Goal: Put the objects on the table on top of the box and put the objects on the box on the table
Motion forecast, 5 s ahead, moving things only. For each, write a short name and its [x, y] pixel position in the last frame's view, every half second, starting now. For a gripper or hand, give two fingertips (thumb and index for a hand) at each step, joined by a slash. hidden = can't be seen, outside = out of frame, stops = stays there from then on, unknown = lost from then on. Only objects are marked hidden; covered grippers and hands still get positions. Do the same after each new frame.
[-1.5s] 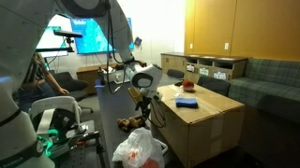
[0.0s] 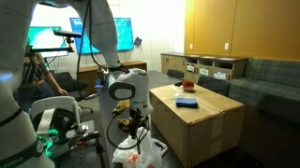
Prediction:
white plastic bag: [140, 150] [140, 150] [140, 150] [140, 150] [140, 150] [140, 150] [144, 151] [150, 152] [154, 152] [158, 151] [161, 151]
gripper: [134, 138]/[137, 127] [127, 144]/[135, 134] [118, 149]/[129, 140] [112, 146]/[124, 138] [110, 142]/[122, 134] [111, 144]/[123, 137] [121, 155]/[135, 147] [128, 159]/[141, 151] [134, 161]/[146, 152] [141, 163]/[152, 154] [148, 161]/[153, 156]

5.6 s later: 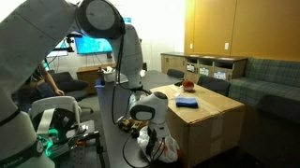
white plastic bag: [159, 145] [149, 133] [145, 119] [160, 98] [175, 77] [185, 64] [194, 70] [208, 75] [214, 75] [217, 81] [219, 88]
human hand on the left: outside outside outside outside [53, 46]/[57, 48] [61, 52]/[66, 54] [60, 57]/[65, 59] [59, 56]/[63, 57] [62, 64]/[67, 66] [62, 71]/[67, 73] [60, 70]/[64, 71]
gripper: [151, 151]/[151, 151] [141, 142]/[141, 142] [139, 129]/[139, 129] [152, 105]/[152, 105] [165, 85]/[165, 85] [177, 71]/[177, 71] [188, 77]/[188, 77] [203, 82]/[203, 82] [208, 81]/[208, 81] [211, 89]/[211, 89] [214, 96]/[214, 96]

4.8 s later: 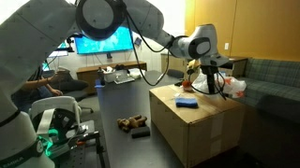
white plastic bag: [219, 86] [219, 90] stops
red plush vegetable with green leaves: [186, 85] [186, 85] [186, 85] [186, 85] [186, 85] [186, 85] [186, 85] [186, 85] [186, 85] [186, 85] [180, 85]
human hand on the left: [61, 73]/[66, 75] [57, 65]/[62, 67] [54, 56]/[59, 58] [58, 56]/[62, 58] [60, 61]/[65, 62] [62, 64]/[67, 65] [64, 66]/[69, 68] [65, 69]/[70, 71] [65, 71]/[70, 72] [65, 71]/[69, 73] outside
gripper: [213, 94]/[213, 94] [214, 98]/[214, 95] [211, 95]/[210, 89] [201, 83]/[199, 78] [190, 81]/[188, 76] [189, 82]/[186, 78] [188, 82]/[183, 78] [188, 85]/[183, 81] [189, 87]/[184, 83] [190, 88]/[185, 84] [188, 87]/[187, 86]

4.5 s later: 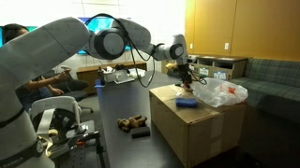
red plush vegetable with green leaves: [186, 85] [180, 85] [175, 85] [169, 85] [158, 90] [148, 95] [137, 100] [123, 106] [123, 106] [129, 103] [135, 101]
human hand on the left: [65, 71]/[69, 73] outside outside outside outside outside outside outside outside outside [40, 64]/[44, 66]
gripper: [190, 88]/[185, 84] [188, 87]/[187, 86] [182, 84]/[181, 84] [171, 85]/[170, 85] [162, 91]/[160, 90] [153, 94]/[152, 93] [136, 101]/[135, 100] [119, 108]/[118, 107] [127, 105]/[126, 105] [132, 106]/[131, 105] [137, 100]/[136, 100]

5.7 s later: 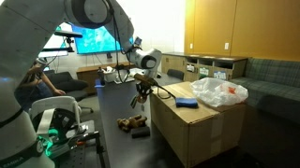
red plush vegetable with green leaves: [139, 99] [146, 120] stops
human hand on the right: [60, 94]/[65, 93] [60, 94]/[65, 93] [60, 94]/[65, 93] [61, 94]/[65, 93] [61, 94]/[66, 93] [61, 93]/[65, 93] [60, 91]/[65, 91] [51, 93]/[56, 92] [44, 94]/[48, 93] [38, 94]/[42, 93] [38, 93]/[42, 92]
gripper: [142, 100]/[140, 98] [149, 102]/[141, 97] [150, 104]/[140, 98] [146, 109]/[137, 102] [140, 111]/[133, 104] [128, 112]/[125, 104] [125, 112]/[124, 104] [129, 110]/[127, 103] [130, 116]/[128, 108] [127, 124]/[125, 116] [126, 122]/[124, 116]

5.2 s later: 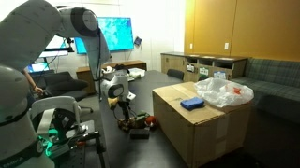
brown plush animal: [132, 123] [132, 123] [132, 123] [132, 123] [132, 123] [131, 124] [127, 125] [120, 121] [119, 109] [124, 93] [136, 80]
human hand on the right: [38, 93]/[43, 92] [40, 92]/[44, 91] [39, 92]/[44, 91] [39, 92]/[44, 91] [39, 92]/[44, 91] [40, 93]/[44, 92] [40, 93]/[45, 92] [42, 93]/[47, 92] [45, 92]/[50, 91] [47, 92]/[52, 91] [50, 93]/[54, 92]
human hand on the left: outside outside outside outside outside outside outside outside outside [29, 40]/[34, 42] [43, 44]/[47, 46]
gripper: [127, 121]/[124, 115] [130, 121]/[127, 115] [129, 124]/[126, 117] [132, 126]/[129, 119] [133, 127]/[130, 120] [132, 126]/[131, 123] [129, 126]/[128, 125] [119, 124]/[118, 123] [120, 110]/[118, 110] [125, 94]/[124, 93] [135, 81]/[135, 80]

